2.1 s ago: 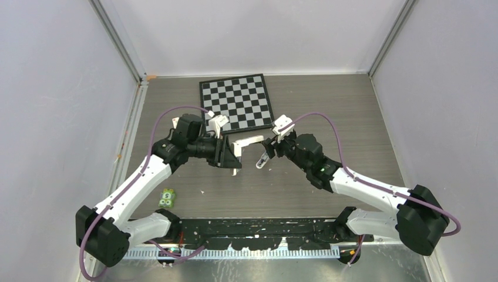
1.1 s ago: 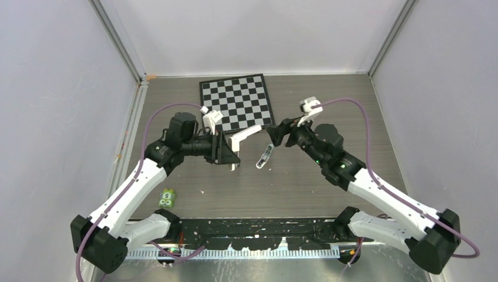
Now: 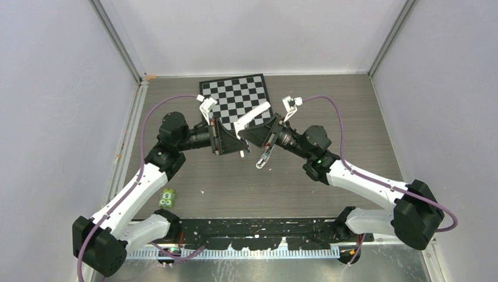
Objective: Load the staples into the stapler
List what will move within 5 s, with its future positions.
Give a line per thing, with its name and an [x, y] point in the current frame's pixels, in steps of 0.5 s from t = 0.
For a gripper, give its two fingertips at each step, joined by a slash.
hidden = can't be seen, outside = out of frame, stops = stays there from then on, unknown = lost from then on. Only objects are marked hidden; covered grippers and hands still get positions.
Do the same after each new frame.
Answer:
white stapler: [247, 122] [254, 118] [278, 121] [302, 137] [306, 147] stops
robot's left gripper: [246, 144]/[248, 146] [237, 147]/[244, 154] [219, 149]/[234, 160] [203, 149]/[223, 158] [193, 149]/[215, 156] [172, 141]/[198, 141] [164, 129]/[186, 123] [166, 123]/[183, 118] [170, 124]/[181, 120] [172, 125]/[181, 122] [174, 126]/[180, 124]
robot's right gripper: [239, 132]/[241, 130] [246, 124]/[247, 123] [271, 123]/[274, 123] [306, 142]/[310, 142] [302, 150]/[308, 151] [297, 141]/[315, 143] [296, 137]/[317, 139] [299, 138]/[320, 139] stops

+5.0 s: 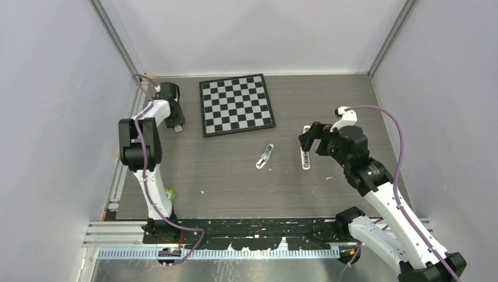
small white staple box: [178, 125] [208, 146] [232, 167] [240, 181] hidden hidden hidden hidden hidden hidden hidden
robot's left gripper: [175, 126]/[180, 124] [200, 131]/[206, 130] [222, 174]/[228, 175] [241, 188]/[246, 192] [248, 190]/[255, 197] [247, 189]/[257, 198] [248, 191]/[255, 197] [248, 192]/[254, 197] [249, 191]/[254, 196] [248, 191]/[253, 196] [245, 192]/[250, 197]
robot's right gripper: [301, 137]/[322, 138] [298, 138]/[319, 140] [290, 155]/[307, 158] [284, 168]/[295, 173] [280, 170]/[286, 173] [269, 177]/[274, 179] [258, 179]/[263, 181] [255, 183]/[260, 184] [251, 184]/[255, 185] stops

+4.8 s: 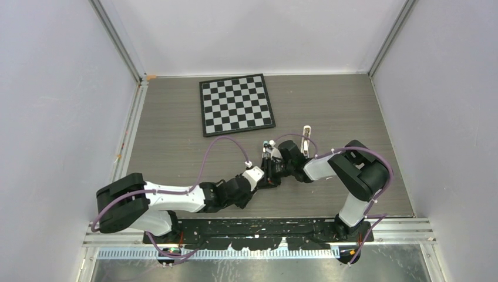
robot's right gripper: [251, 186]/[254, 187] [249, 188]/[253, 189] [249, 187]/[251, 189] [248, 189]/[250, 190] [247, 190]/[249, 192] [249, 189]/[249, 189] [254, 188]/[254, 188] [256, 189]/[256, 189] [258, 188]/[258, 188] [262, 186]/[262, 186] [262, 186]/[262, 186]

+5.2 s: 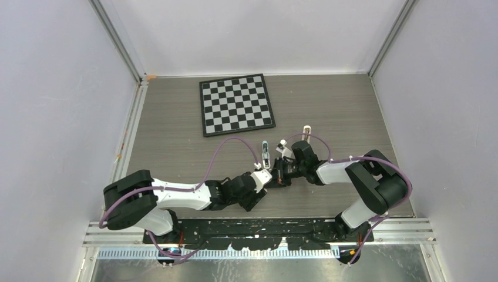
small white staple box: hidden [262, 192] [264, 191] [267, 189] [278, 178] [285, 165] hidden hidden hidden hidden [284, 160]
robot's left gripper: [250, 191]/[258, 201] [250, 193]/[256, 201] [252, 194]/[256, 200] [252, 195]/[255, 199] [249, 194]/[252, 199] [246, 188]/[254, 197] [224, 160]/[239, 166] [201, 151]/[223, 151] [201, 162]/[222, 165] [194, 162]/[216, 166] [191, 160]/[213, 165]
robot's right gripper: [262, 186]/[262, 186] [263, 185]/[263, 185] [264, 186]/[264, 186] [270, 184]/[270, 184] [283, 175]/[283, 175] [289, 160]/[289, 160] [288, 151]/[291, 153] [290, 151]/[295, 152] [269, 178]/[276, 177] [257, 187]/[264, 185] [253, 187]/[259, 184]

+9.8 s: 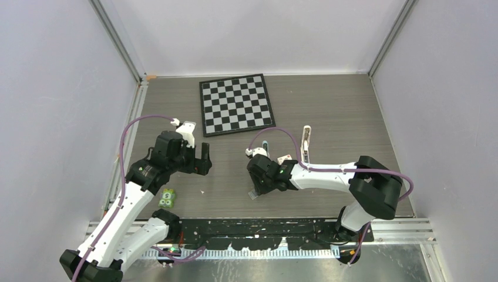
robot's right gripper: [257, 190]/[261, 188] [257, 190]/[261, 188] [258, 189]/[261, 188] [258, 188]/[261, 187] [267, 180]/[270, 178] [283, 184]/[286, 183] stops

